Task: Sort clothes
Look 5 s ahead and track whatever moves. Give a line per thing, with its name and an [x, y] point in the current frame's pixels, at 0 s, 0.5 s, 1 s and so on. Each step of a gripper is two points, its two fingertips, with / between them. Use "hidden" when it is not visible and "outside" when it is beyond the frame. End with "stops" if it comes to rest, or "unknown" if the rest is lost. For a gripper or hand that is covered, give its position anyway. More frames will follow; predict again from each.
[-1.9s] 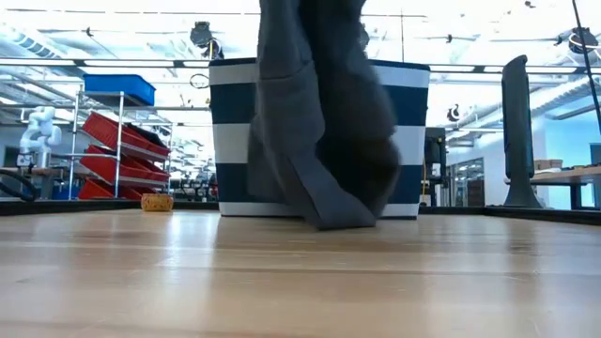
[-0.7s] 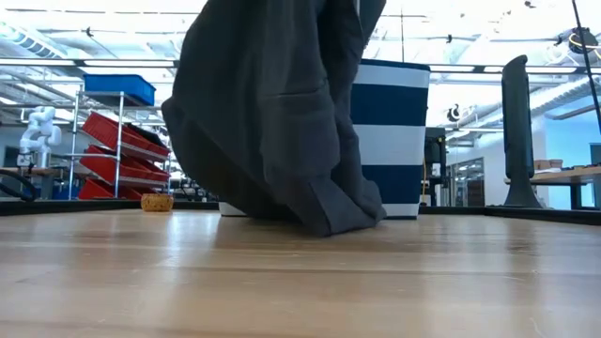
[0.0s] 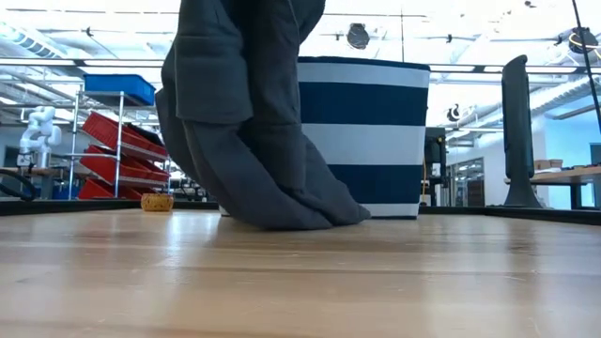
dark grey shorts: [248, 117] [260, 120] [283, 136] [303, 162] [300, 171] [300, 171] [300, 171] [303, 154] [370, 126] [420, 56] [392, 26]
robot's left gripper: outside outside outside outside [304, 22]/[302, 5] [309, 22]/[309, 4] [309, 23]/[308, 5] [309, 23]/[308, 5] [308, 25]/[307, 8] [307, 24]/[306, 8] [297, 45]/[295, 32]
robot's right gripper: outside outside outside [427, 20]/[426, 29] [435, 124]/[442, 146] [447, 163]/[458, 184] [415, 167]/[425, 198] [410, 169]/[410, 171] outside outside outside

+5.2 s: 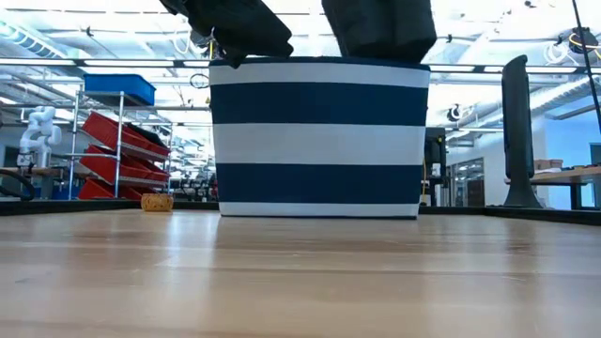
dark grey shorts: [380, 14] [305, 33] [338, 84] hidden hidden hidden hidden hidden hidden hidden hidden
robot's left gripper: [298, 44]/[296, 30] [298, 44]/[295, 31] [297, 46]/[294, 33] [299, 42]/[296, 29] [298, 41]/[296, 27] [298, 40]/[296, 26] [300, 38]/[297, 24] [299, 39]/[296, 25] [300, 38]/[297, 24] [313, 6]/outside outside
robot's right gripper: outside outside [332, 35]/[332, 35] [340, 98]/[340, 98] [372, 91]/[372, 92] [363, 43]/[364, 54] [306, 50]/[311, 55] [305, 149]/[311, 152] [292, 92]/[298, 97] outside outside

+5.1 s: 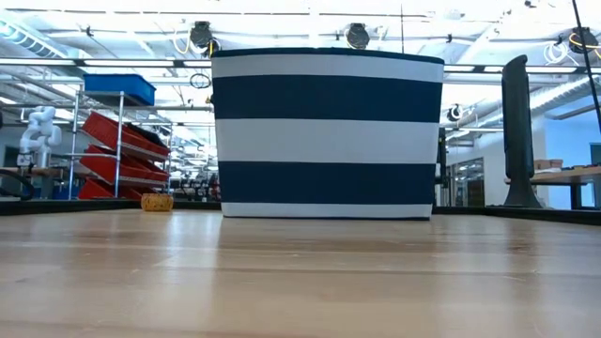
robot's left gripper: outside outside [228, 25]/[226, 14] [215, 77]/[212, 68] [182, 47]/[178, 36] [173, 82]/[169, 72] [171, 91]/[167, 81] [168, 111]/[164, 103] [165, 121]/[161, 114] [168, 120]/[166, 118] [168, 120]/[166, 118]
robot's right gripper: outside outside outside/[433, 17] [447, 35]/[435, 55] [452, 24]/[439, 44] [452, 29]/[439, 49] [448, 38]/[438, 55] [453, 81]/[446, 95] [455, 92]/[449, 106] [465, 134]/[459, 145] [465, 134]/[459, 145]

